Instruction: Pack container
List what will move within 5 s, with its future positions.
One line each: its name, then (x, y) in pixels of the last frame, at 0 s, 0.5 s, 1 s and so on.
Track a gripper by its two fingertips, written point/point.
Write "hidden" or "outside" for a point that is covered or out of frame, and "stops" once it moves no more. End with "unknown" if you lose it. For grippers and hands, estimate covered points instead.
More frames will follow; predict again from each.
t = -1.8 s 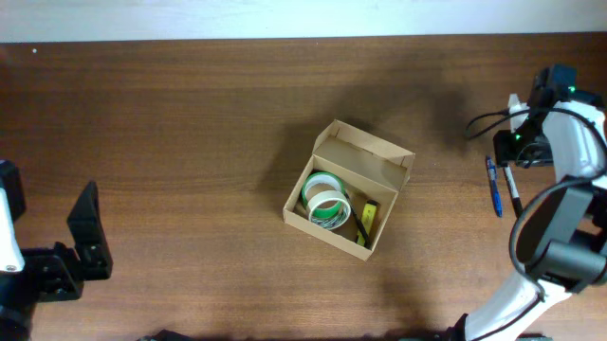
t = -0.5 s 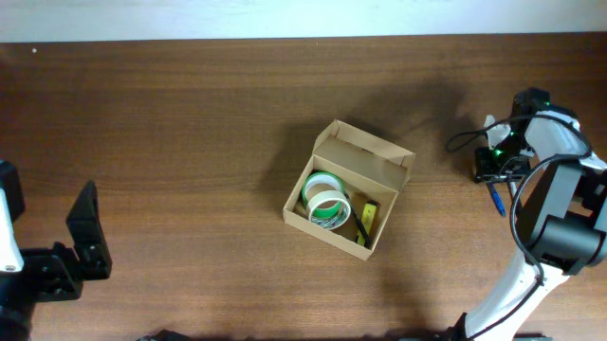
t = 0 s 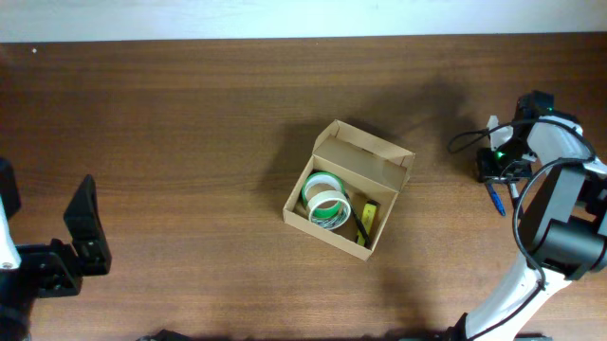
blue pen: (490, 189) (488, 186) (489, 185) (514, 136) (360, 135) (344, 204) (358, 221) stops
robot's left gripper: outside/(90, 182) outside/(90, 182) outside/(90, 182) outside/(90, 182) outside/(92, 187) outside/(92, 187) outside/(92, 187) outside/(92, 187) outside/(93, 187) outside/(89, 193) outside/(84, 202)
robot's right gripper: (481, 180)/(489, 180) (487, 179)/(488, 180) (488, 179)/(488, 179) (511, 128)/(511, 128) (354, 118)/(354, 118) (334, 199)/(334, 199) (348, 215)/(350, 213) (343, 218)/(356, 206) (342, 210)/(352, 202) (342, 210)/(352, 201) (346, 221)/(356, 212)

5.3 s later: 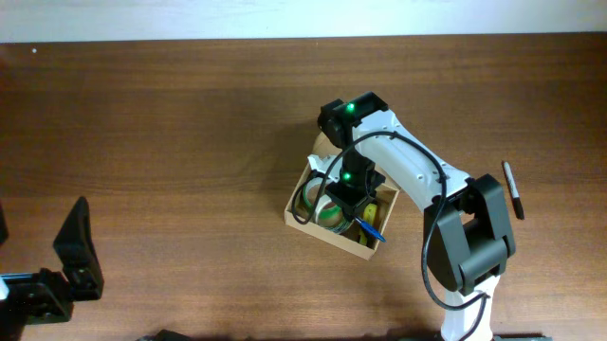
blue pen: (359, 222) (349, 198) (347, 197) (354, 209) (358, 218) stops
robot's right gripper: (351, 218)/(351, 218) (339, 191)/(339, 190) (339, 197)/(340, 196) (339, 217)/(353, 201) (336, 119)/(365, 93) (501, 124)/(543, 129) (505, 177)/(538, 183) (504, 190)/(524, 189) (516, 186)/(533, 185) (511, 190)/(521, 190) (513, 190)/(514, 190)

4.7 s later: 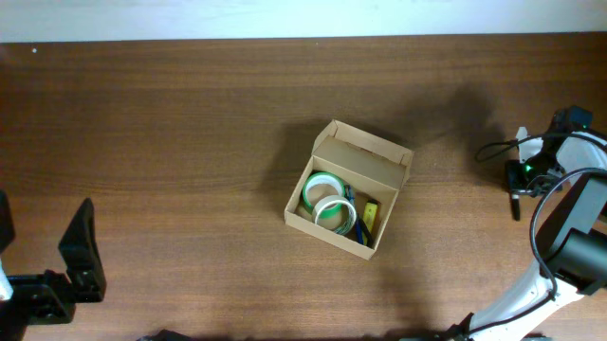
grey marker with black cap: (514, 190) (515, 175) (489, 125) (353, 178) (352, 233) (347, 235) stops
robot's left gripper: outside/(89, 204) outside/(89, 204) outside/(86, 202) outside/(84, 203) outside/(84, 203) outside/(84, 203) outside/(84, 203) (17, 195)/(116, 198) (145, 169)/(192, 179) (239, 188)/(239, 188) (253, 181)/(253, 181)
robot's right gripper: (511, 191)/(515, 191) (512, 190)/(512, 190) (480, 96)/(481, 96) (348, 176)/(349, 175) (348, 231)/(348, 230) (340, 241)/(350, 225) (327, 183)/(328, 182) (375, 145)/(375, 145) (470, 125)/(470, 125) (475, 193)/(475, 193) (415, 232)/(415, 232)

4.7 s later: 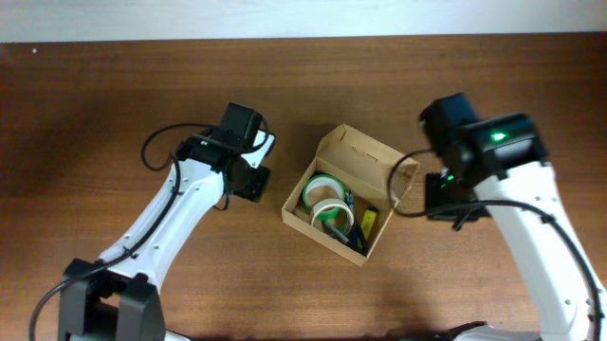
blue pen: (352, 221) (352, 221) (352, 221) (352, 221) (351, 219) (350, 217) (356, 213) (365, 210) stops
grey marker with black cap: (345, 238) (345, 238) (345, 238) (345, 238) (344, 236) (343, 235) (351, 233) (363, 234) stops
green tape roll: (324, 196) (324, 196) (324, 196) (324, 196) (323, 195) (321, 196) (324, 200) (330, 206) stops
white tape roll: (332, 218) (332, 218) (332, 218) (332, 218) (330, 217) (329, 217) (337, 217) (348, 220) stops
yellow highlighter: (366, 228) (366, 228) (366, 228) (366, 228) (364, 226) (364, 224) (370, 216) (378, 210) stops
black pen: (357, 224) (357, 224) (357, 224) (357, 224) hidden hidden (366, 215) (370, 214) stops
robot's left gripper: (248, 184)/(248, 184) (255, 180)/(255, 180) (261, 182)/(261, 182) (269, 184)/(269, 184) (281, 194)/(281, 194) (285, 203)/(285, 203) (289, 217)/(289, 217) (301, 230)/(301, 230) (294, 226)/(305, 235) (259, 184)/(288, 196) (269, 177)/(284, 175)
robot's right gripper: (454, 213)/(454, 213) (396, 247)/(396, 247) (393, 263)/(393, 263) (385, 258)/(385, 258) (378, 249)/(378, 249) (379, 248)/(379, 248) (395, 230)/(395, 230) (405, 222)/(405, 222) (412, 222)/(412, 222) (414, 214)/(445, 223) (418, 193)/(422, 195)

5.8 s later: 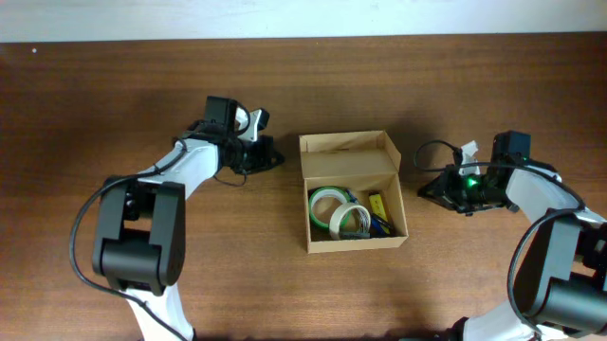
cardboard box with lid: (354, 192) (355, 192) (356, 192) (356, 192) (356, 189) (357, 183) (358, 179) (361, 182) (361, 190) (360, 182) (358, 191)
robot's left gripper: (284, 159)/(284, 159) (290, 144)/(290, 144) (305, 154)/(305, 154) (306, 163)/(306, 163) (311, 149)/(311, 149) (318, 145)/(318, 145) (323, 142)/(323, 142) (329, 134)/(329, 134) (330, 130)/(330, 130) (368, 167)/(368, 167) (323, 148)/(323, 148)
robot's right gripper: (421, 192)/(421, 192) (419, 165)/(419, 165) (407, 169)/(407, 169) (405, 178)/(405, 178) (404, 186)/(404, 186) (404, 191)/(404, 191) (429, 186)/(433, 191) (486, 152)/(492, 157) (488, 152)/(494, 158) (487, 155)/(493, 160) (488, 158)/(490, 160)

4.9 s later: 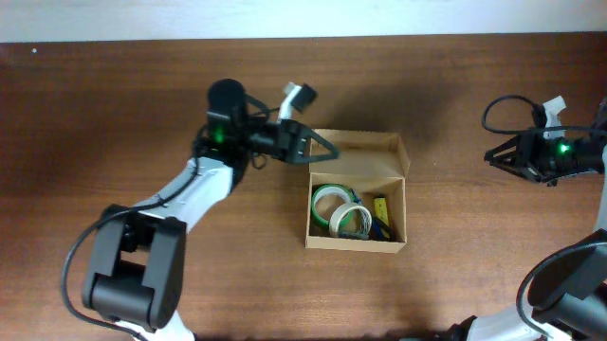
grey marker with black cap: (364, 236) (364, 236) (361, 236) (357, 236) (354, 234) (353, 234) (353, 234) (352, 232) hidden hidden hidden
cardboard box with lid: (358, 191) (358, 191) (358, 191) (359, 187) (363, 178) (367, 185) (364, 196) (358, 207) (353, 208) stops
robot's left gripper: (336, 152)/(336, 152) (287, 176)/(287, 176) (281, 171)/(281, 171) (319, 154)/(319, 154) (338, 136)/(338, 136) (351, 127)/(351, 127) (359, 142)/(359, 142) (361, 140)/(361, 140) (354, 155)/(354, 155) (274, 180)/(274, 180) (245, 175)/(245, 175)
robot's right gripper: (487, 157)/(492, 161) (489, 159)/(489, 159) (476, 157)/(477, 158) (475, 161)/(475, 162) (477, 173)/(478, 173) (477, 176)/(477, 176) (469, 184)/(469, 184) (420, 190)/(421, 190) (416, 196)/(417, 196) (377, 220)/(378, 219) (379, 238)/(380, 238)

